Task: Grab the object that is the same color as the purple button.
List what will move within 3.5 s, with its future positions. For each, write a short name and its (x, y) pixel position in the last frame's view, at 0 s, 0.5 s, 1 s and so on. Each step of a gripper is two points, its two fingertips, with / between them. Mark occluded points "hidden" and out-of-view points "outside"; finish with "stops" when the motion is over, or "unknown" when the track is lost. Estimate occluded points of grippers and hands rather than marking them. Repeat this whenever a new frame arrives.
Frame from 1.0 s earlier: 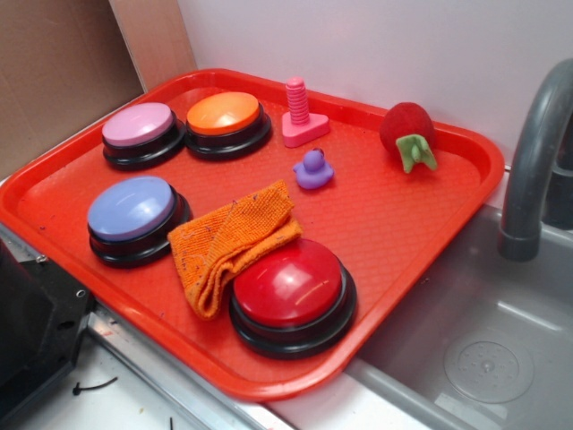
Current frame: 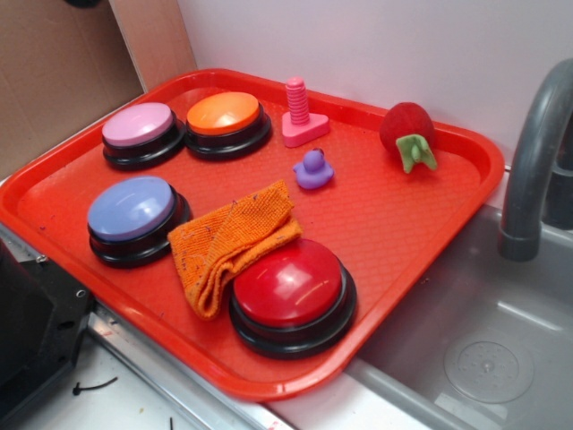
robot's right gripper: outside (210, 11)/(225, 32) (274, 57)/(289, 87) (288, 102)/(306, 135) (303, 153)/(320, 187) (305, 169)/(325, 200) (305, 168)/(321, 188) (277, 107)/(300, 122)

